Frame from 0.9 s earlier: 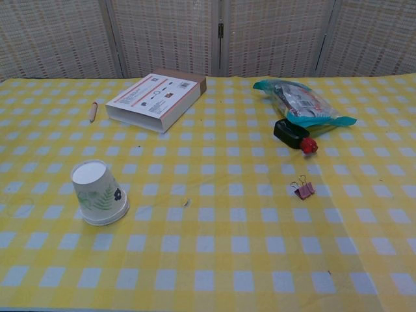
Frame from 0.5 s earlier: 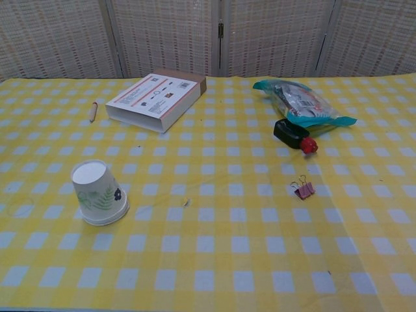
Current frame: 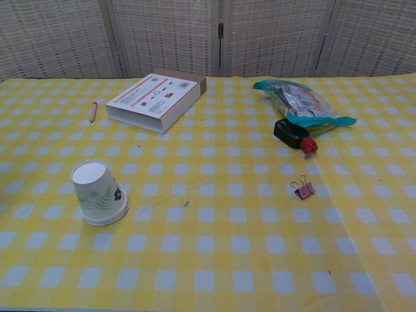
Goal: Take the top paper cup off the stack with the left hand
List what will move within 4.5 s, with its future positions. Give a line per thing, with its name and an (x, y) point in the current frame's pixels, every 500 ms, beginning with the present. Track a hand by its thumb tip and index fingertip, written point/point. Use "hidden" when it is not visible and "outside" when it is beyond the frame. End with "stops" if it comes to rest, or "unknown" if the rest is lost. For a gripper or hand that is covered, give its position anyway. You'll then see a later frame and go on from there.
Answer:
white paper cup with floral print: (99, 191) (99, 191) (99, 191) (99, 191) (99, 191) (100, 191) (94, 175) (71, 140) (42, 144) (38, 174)
left robot hand: outside (10, 183)/(65, 127) (58, 197)/(110, 152) (68, 192)/(113, 158) (74, 187)/(111, 162) (77, 186)/(110, 164) (70, 169)/(103, 147) (42, 134)/(76, 108) (12, 139)/(46, 113) (12, 171)/(44, 146)

